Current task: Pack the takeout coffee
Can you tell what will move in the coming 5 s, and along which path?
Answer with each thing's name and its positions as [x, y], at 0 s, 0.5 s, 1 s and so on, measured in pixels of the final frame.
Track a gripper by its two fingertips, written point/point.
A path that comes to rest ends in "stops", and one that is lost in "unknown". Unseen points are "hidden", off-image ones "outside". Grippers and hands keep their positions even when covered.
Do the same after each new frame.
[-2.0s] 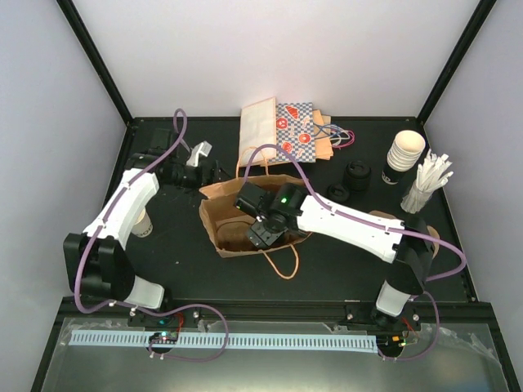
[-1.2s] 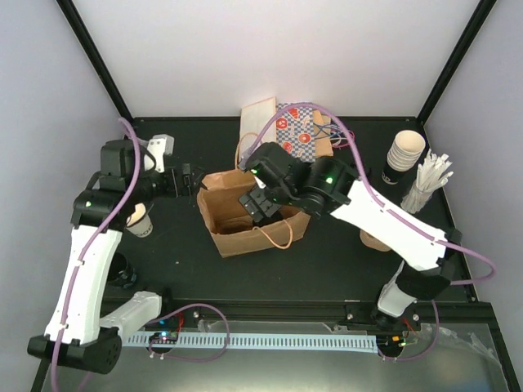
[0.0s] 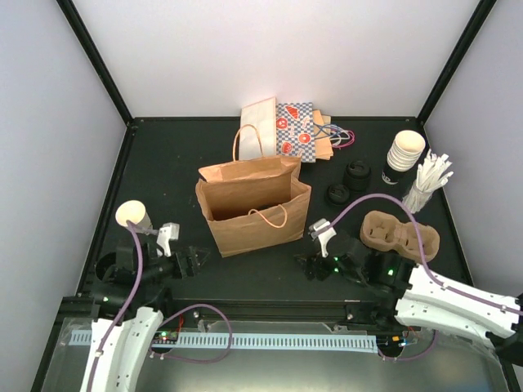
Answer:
brown paper bag: [253, 206] [253, 206] [248, 198] [243, 187] [240, 175] stops
robot's left gripper: [193, 254]/[212, 251] [211, 265]/[224, 257] [222, 259]/[229, 253] [224, 252]/[230, 247] [228, 234]/[233, 229] [210, 222]/[221, 218] [158, 201]/[176, 192] [173, 219]/[194, 208] [184, 218]/[202, 209] [174, 204]/[198, 199] [173, 200]/[197, 196]
robot's right gripper: [294, 258]/[314, 244] [284, 255]/[284, 255] [276, 244]/[276, 244] [268, 228]/[268, 228] [264, 209]/[268, 211] [278, 217]/[285, 218] [294, 225]/[309, 222] [311, 203]/[341, 203] [359, 153]/[391, 161] [370, 143]/[397, 149] [386, 136]/[405, 140]

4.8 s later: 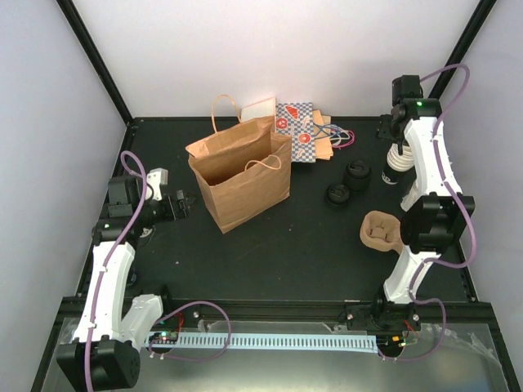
stack of paper cups: [403, 157] [403, 157] [402, 157] [401, 157] [400, 156] [397, 157] [391, 162] [392, 161] [393, 159] [388, 165] [391, 164]
black paper cup: [407, 148] [407, 148] [406, 148] [405, 148] [405, 147] [403, 147] [399, 151] [402, 149] [404, 147] [396, 154] [397, 153]
robot's right gripper: [385, 135]/[409, 141] [386, 139]/[402, 141] [389, 137]/[400, 138] [393, 140]/[396, 140] [399, 137]/[400, 137] [397, 137]/[398, 137] [393, 142]/[395, 142] [394, 145]/[395, 145] [391, 137]/[393, 137] [385, 145]/[389, 144] [379, 147]/[380, 147]

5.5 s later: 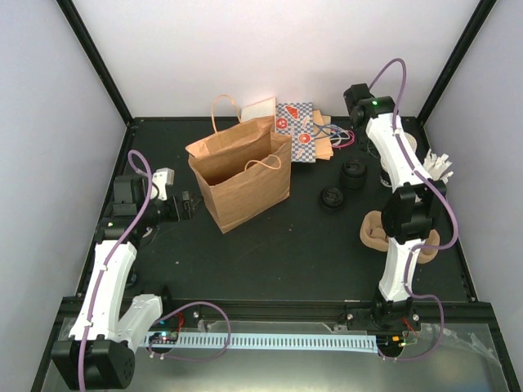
stack of paper cups: [395, 162] [396, 159] [393, 164] [393, 164] [395, 161] [393, 159] [390, 156] [388, 154] [390, 153] stops
black paper cup: [400, 150] [402, 148] [398, 154] [398, 154] [400, 147] [403, 142] [407, 138] [411, 134] stops
robot's right gripper: [386, 143]/[386, 143] [388, 142]/[388, 142] [385, 148]/[385, 148] [387, 144]/[387, 144] [386, 141]/[386, 141] [389, 139]/[389, 139] [399, 125]/[399, 125] [396, 124]/[396, 124] [390, 127]/[390, 127] [393, 124]/[393, 124] [396, 124]/[396, 124]

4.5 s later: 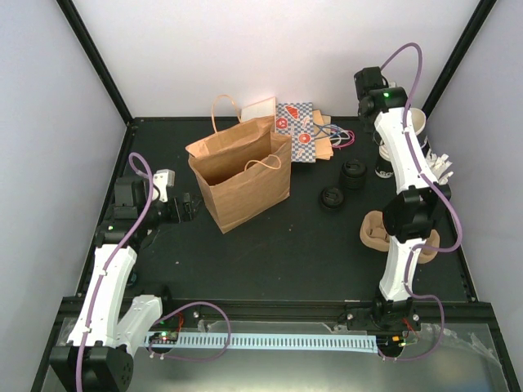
black paper cup: [411, 129] [413, 131] hidden hidden [292, 235] [290, 236] stops
robot's right gripper: [393, 124]/[393, 124] [395, 124]/[395, 124] [374, 127]/[374, 127] [321, 197]/[321, 197] [282, 233]/[282, 233] [275, 236]/[279, 233] [272, 226]/[284, 216] [313, 191]/[344, 185] [322, 182]/[350, 181] [317, 189]/[344, 188] [320, 194]/[345, 195]

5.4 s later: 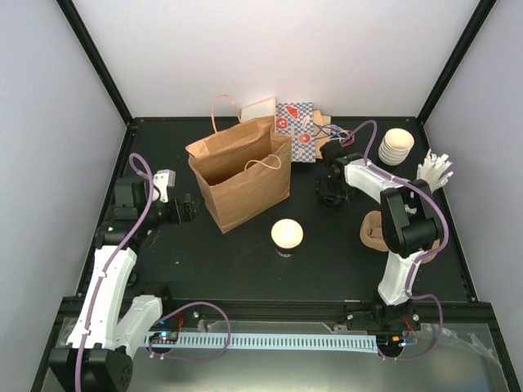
black cup lid: [332, 196] [332, 195] [333, 193] [337, 199] [326, 208] [304, 218] [288, 231] [286, 233] stops
robot's left gripper: [178, 201]/[204, 200] [178, 201]/[203, 200] [178, 201]/[203, 200] [178, 201]/[203, 200] [178, 201]/[203, 200] [178, 202]/[203, 201] [178, 202]/[203, 201] [178, 202]/[203, 201] [178, 202]/[203, 201] [181, 208]/[206, 205] [209, 240]/[224, 235]
robot's right gripper: [322, 193]/[343, 195] [322, 193]/[344, 195] [324, 190]/[345, 192] [327, 197]/[348, 197] [327, 193]/[347, 194] [297, 217]/[317, 210] [282, 233]/[301, 222] [280, 235]/[298, 223] [276, 236]/[294, 223] stops

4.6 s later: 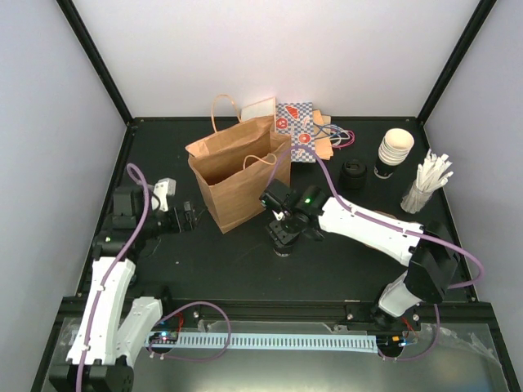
black paper cup: [283, 238] [283, 238] [282, 239] [280, 243] [277, 244] [271, 246] [265, 248] stops
black cup lid: [283, 234] [283, 234] [283, 235] [281, 238] [277, 240] [271, 242] [265, 244] stops
robot's left gripper: [184, 213]/[207, 209] [217, 245]/[231, 241] [239, 249]/[253, 245] [249, 245]/[262, 241] [253, 242]/[263, 239] [256, 239]/[263, 237] [248, 239]/[254, 237] [243, 236]/[250, 233] [245, 238]/[250, 235] stops
robot's right gripper: [274, 237]/[292, 223] [273, 237]/[290, 223] [275, 239]/[291, 225] [273, 244]/[288, 229] [271, 246]/[286, 231] [264, 249]/[279, 234] [257, 251]/[272, 235] stops

